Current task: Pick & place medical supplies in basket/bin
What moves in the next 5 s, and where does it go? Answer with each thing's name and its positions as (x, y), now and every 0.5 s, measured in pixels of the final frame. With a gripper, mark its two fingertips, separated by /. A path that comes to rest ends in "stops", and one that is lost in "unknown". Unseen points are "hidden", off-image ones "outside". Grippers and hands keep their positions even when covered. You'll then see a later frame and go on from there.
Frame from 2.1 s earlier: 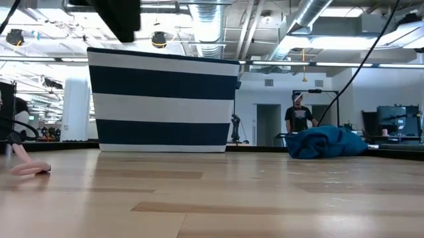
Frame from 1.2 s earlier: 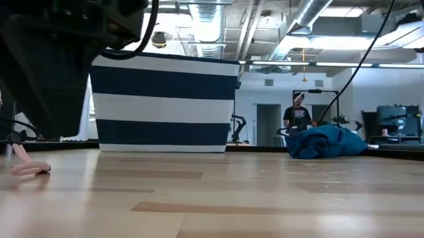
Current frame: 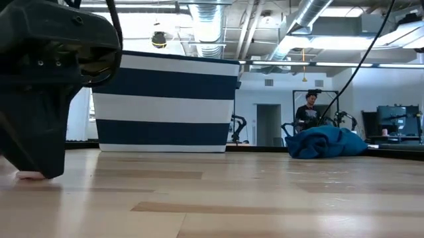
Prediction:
clear bottle with pink lid and strap: (24, 165) (32, 154) (32, 127) (58, 111) (162, 107) (120, 25) (168, 41) hidden hidden hidden hidden
robot's left gripper: (28, 193)/(44, 194) (16, 206)/(17, 206) (134, 90)/(134, 90) outside outside outside outside (170, 8)/(172, 8) outside outside outside

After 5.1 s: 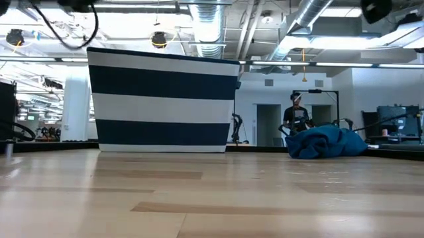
robot's left gripper: outside (105, 6)/(102, 0) (112, 22)/(111, 18) (115, 72)/(117, 68) stops
robot's right gripper: outside (354, 9)/(346, 24) (338, 26)/(331, 40) (339, 30)/(327, 45) (342, 49)/(328, 64) stops

